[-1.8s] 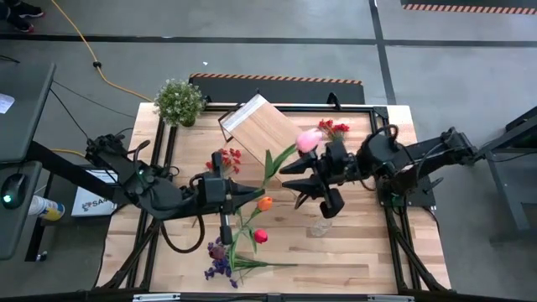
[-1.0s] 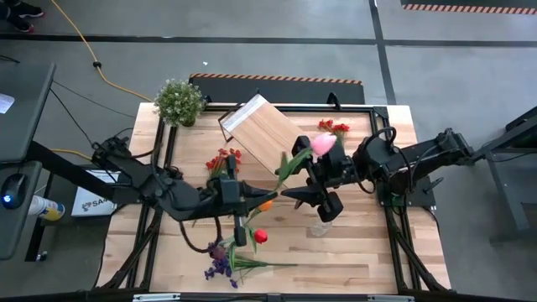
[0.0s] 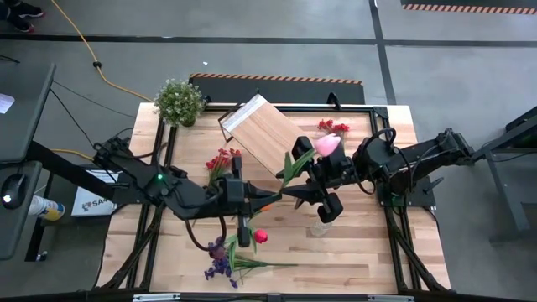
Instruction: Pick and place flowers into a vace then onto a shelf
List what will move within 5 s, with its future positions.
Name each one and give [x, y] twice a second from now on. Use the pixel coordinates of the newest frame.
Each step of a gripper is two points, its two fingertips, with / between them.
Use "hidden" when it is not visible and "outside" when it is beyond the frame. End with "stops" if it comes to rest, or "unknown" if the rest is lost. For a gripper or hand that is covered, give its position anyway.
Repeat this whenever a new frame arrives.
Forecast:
pink tulip: [303, 164] [303, 165] [303, 167] [304, 168] [316, 163] [327, 169] [327, 186] [310, 198] [313, 246] [305, 242] [291, 240]
robot's left gripper: [281, 195]/[282, 197] [283, 196]/[283, 199] [283, 197]/[283, 200] [278, 196]/[279, 206] [263, 200]/[264, 212] [244, 191]/[246, 200] [224, 182]/[227, 189] [220, 179]/[223, 186] stops
robot's right gripper: [282, 189]/[276, 177] [280, 186]/[278, 181] [279, 185]/[279, 184] [280, 187]/[279, 187] [294, 173]/[294, 173] [305, 187]/[305, 187] [307, 203]/[307, 203] [291, 216]/[291, 216] [295, 251]/[295, 251] [290, 250]/[290, 250] [286, 242]/[286, 242]

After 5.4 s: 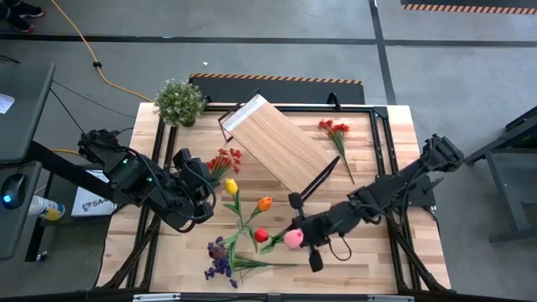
pink tulip: [279, 238] [273, 229] [269, 231] [265, 231] [261, 231] [258, 231] [252, 228] [246, 225] stops
red tulip: [250, 237] [239, 242] [243, 242] stops
robot's left gripper: [218, 178]/[221, 185] [218, 179]/[220, 185] [217, 178]/[220, 185] [217, 179]/[220, 185] [217, 179]/[220, 185] [218, 179]/[220, 185] [218, 179]/[220, 185] [218, 179]/[220, 185] [215, 177]/[218, 183] [215, 176]/[218, 183] [200, 173]/[203, 178]
robot's right gripper: [273, 241]/[273, 240] [266, 232]/[266, 232] [264, 235]/[264, 235] [258, 229]/[258, 229] [256, 229]/[256, 229] [257, 231]/[256, 230] [257, 231]/[256, 227] [259, 233]/[256, 222] [269, 232]/[265, 219] [296, 213]/[294, 198] [314, 202]/[313, 186]

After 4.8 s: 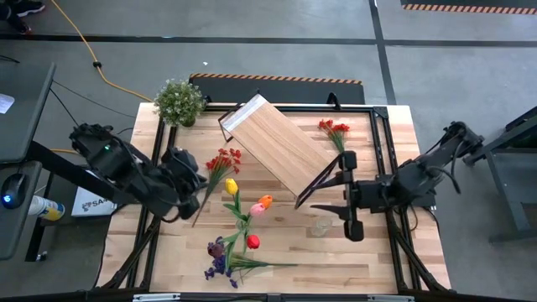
red flower bunch: [218, 174] [218, 174] [218, 174] [218, 174] [218, 174] [218, 174] [218, 174] [218, 174] [217, 173] [210, 172] [202, 167]
robot's left gripper: [206, 180]/[209, 185] [198, 151]/[202, 156] [195, 134]/[200, 139] [192, 165]/[196, 168] [202, 178]/[207, 180] [202, 186]/[207, 189] [203, 188]/[214, 193] [205, 193]/[216, 198] [204, 194]/[210, 196] [199, 194]/[201, 194] [191, 191]/[193, 192]

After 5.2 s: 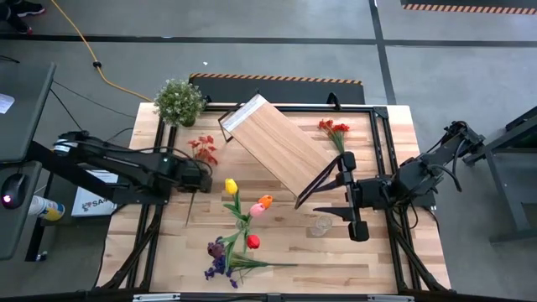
red flower bunch: [200, 164] [194, 135] [200, 110] [223, 92] [245, 81] [265, 99] [284, 116] [290, 123] [292, 126] [297, 133] [305, 145]
robot's left gripper: [194, 189]/[195, 189] [188, 167]/[190, 167] [196, 140]/[197, 140] [217, 119]/[218, 120] [253, 122]/[254, 124] [274, 145]/[274, 147] [285, 156]/[286, 159] [292, 161]/[292, 163] [296, 165]/[296, 167] [296, 165]/[296, 167] [294, 169]/[295, 177]
robot's right gripper: [314, 208]/[312, 193] [314, 205]/[312, 189] [314, 205]/[312, 189] [313, 206]/[311, 191] [305, 198]/[301, 184] [300, 185]/[295, 172] [291, 185]/[284, 166] [291, 186]/[283, 168] [289, 183]/[284, 171] [286, 173]/[285, 172] [287, 173]/[287, 172]

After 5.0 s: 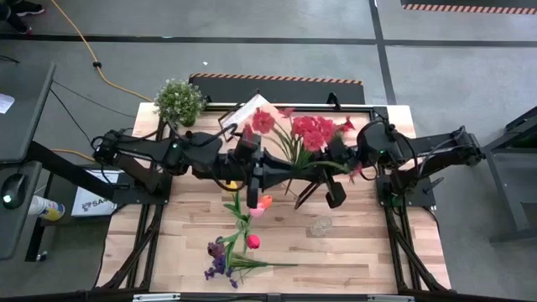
red flower bunch: [305, 145] [343, 120] [339, 148] [334, 177] [335, 197] [356, 182] [377, 159] [386, 142] [387, 136] [388, 130] [389, 124]
robot's left gripper: [294, 169]/[295, 177] [281, 183]/[277, 193] [261, 187]/[258, 197] [244, 175]/[246, 184] [234, 175]/[237, 183] [231, 175]/[235, 183] [231, 175]/[234, 183] [231, 173]/[235, 181] [231, 172]/[235, 179] stops
robot's right gripper: [287, 173]/[287, 172] [312, 153]/[312, 153] [343, 186]/[343, 186] [336, 214]/[336, 214] [335, 209]/[335, 208] [349, 192]/[349, 192] [361, 174]/[361, 174] [369, 158]/[369, 158] [379, 136]/[380, 136] [382, 128]/[382, 128] [371, 148]/[371, 148]

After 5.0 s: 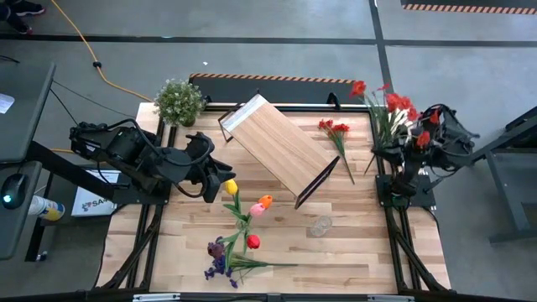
red flower bunch: [389, 124] [391, 143] [382, 156] [364, 168] [348, 179] [341, 182] [338, 182] [336, 184] [333, 192] [328, 205] [326, 208]
robot's right gripper: [371, 148]/[371, 148] [367, 172]/[367, 172] [357, 186]/[357, 186] [339, 190]/[339, 190] [330, 200]/[330, 200] [326, 202]/[326, 202] [326, 202]/[326, 202] [326, 206]/[326, 205] [326, 209]/[326, 207] [327, 220]/[326, 210] [328, 224]/[326, 214]

